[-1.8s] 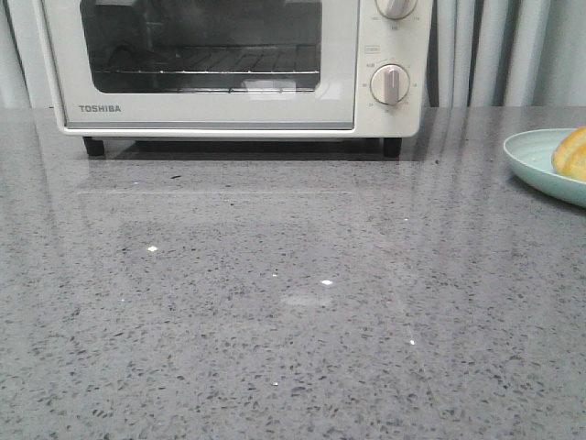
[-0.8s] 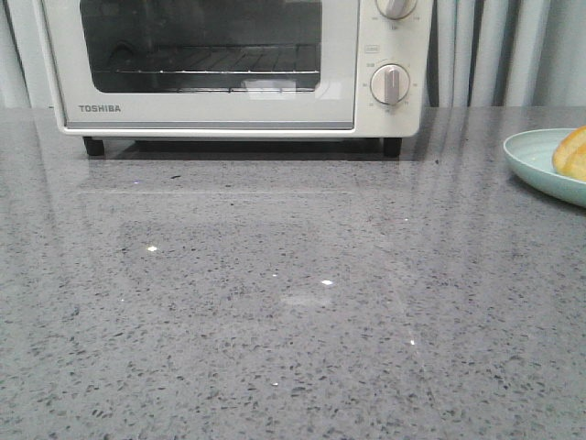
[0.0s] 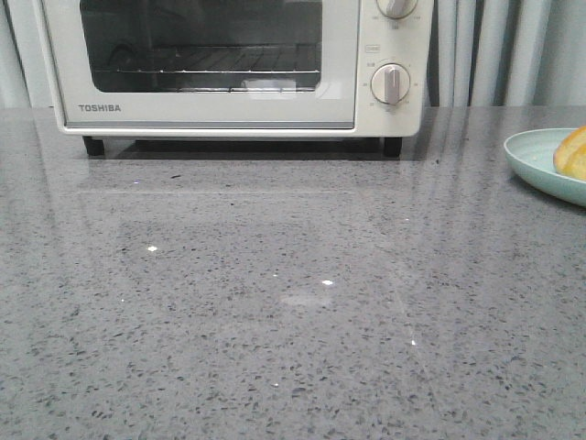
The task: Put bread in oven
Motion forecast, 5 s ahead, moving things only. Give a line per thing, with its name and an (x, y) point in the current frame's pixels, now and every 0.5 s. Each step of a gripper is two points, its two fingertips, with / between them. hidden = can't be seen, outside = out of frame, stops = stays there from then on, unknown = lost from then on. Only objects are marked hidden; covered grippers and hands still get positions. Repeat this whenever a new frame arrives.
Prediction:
oven door with glass window: (203, 62) (203, 62) (203, 62) (203, 62) (203, 62) (203, 62) (203, 62) (198, 78) (188, 150) (186, 164) (186, 164)

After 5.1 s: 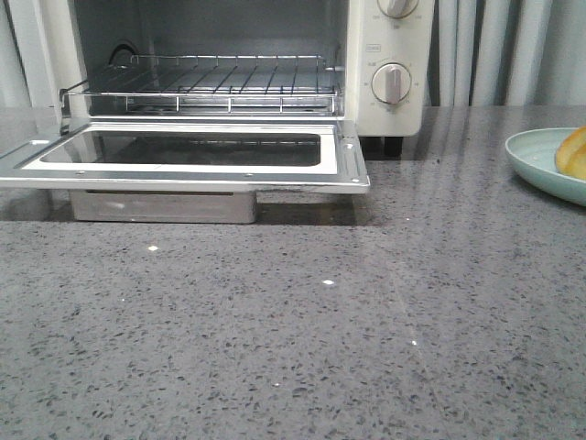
golden croissant bread: (572, 155) (572, 155) (572, 155) (574, 156) (567, 111) (502, 42) (353, 31) (246, 43) (218, 52) (215, 64) (215, 66)
right gripper: outside outside (584, 145)/(584, 137) outside (583, 67)/(584, 55) outside (271, 12)/(291, 9) (237, 20)/(256, 16) (210, 38)/(227, 30) (208, 54)/(221, 43) (203, 58)/(213, 43)

